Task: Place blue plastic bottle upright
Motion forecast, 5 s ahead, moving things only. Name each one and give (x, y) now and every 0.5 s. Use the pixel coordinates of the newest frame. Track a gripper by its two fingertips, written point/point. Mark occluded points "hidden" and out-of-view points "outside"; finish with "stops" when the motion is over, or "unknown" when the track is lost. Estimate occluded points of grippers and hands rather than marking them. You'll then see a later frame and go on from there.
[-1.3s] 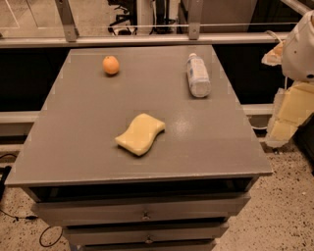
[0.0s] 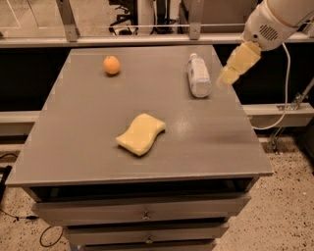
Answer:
clear plastic bottle with blue label: (198, 76) (198, 76) (198, 76) (198, 76) (198, 76) (198, 76) (197, 77) (197, 74) (195, 60) (190, 50) (186, 45)
robot gripper with yellow fingers: (220, 85)/(244, 38) (200, 73)/(235, 40) (186, 64)/(235, 46) (179, 61)/(228, 51) (164, 63)/(213, 58) (170, 65)/(209, 61) (176, 66)/(204, 63) (181, 65)/(201, 61) (177, 51)/(197, 48) (171, 41)/(188, 34) (168, 36)/(182, 26)

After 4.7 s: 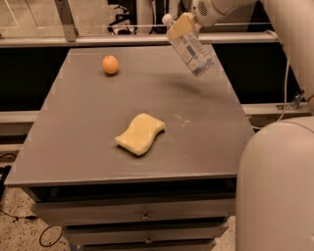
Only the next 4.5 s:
clear plastic bottle with blue label: (189, 47) (184, 45) (180, 43) (174, 50) (171, 55) (169, 61) (168, 66) (167, 70) (167, 70) (171, 69)
robot gripper with yellow fingers: (169, 37)/(184, 29) (168, 36)/(181, 25) (166, 35)/(177, 20) (167, 44)/(174, 28) (167, 50)/(175, 34) (166, 56)/(173, 40) (165, 63)/(172, 46) (164, 65)/(171, 48) (163, 65)/(171, 49) (173, 80)/(177, 43)

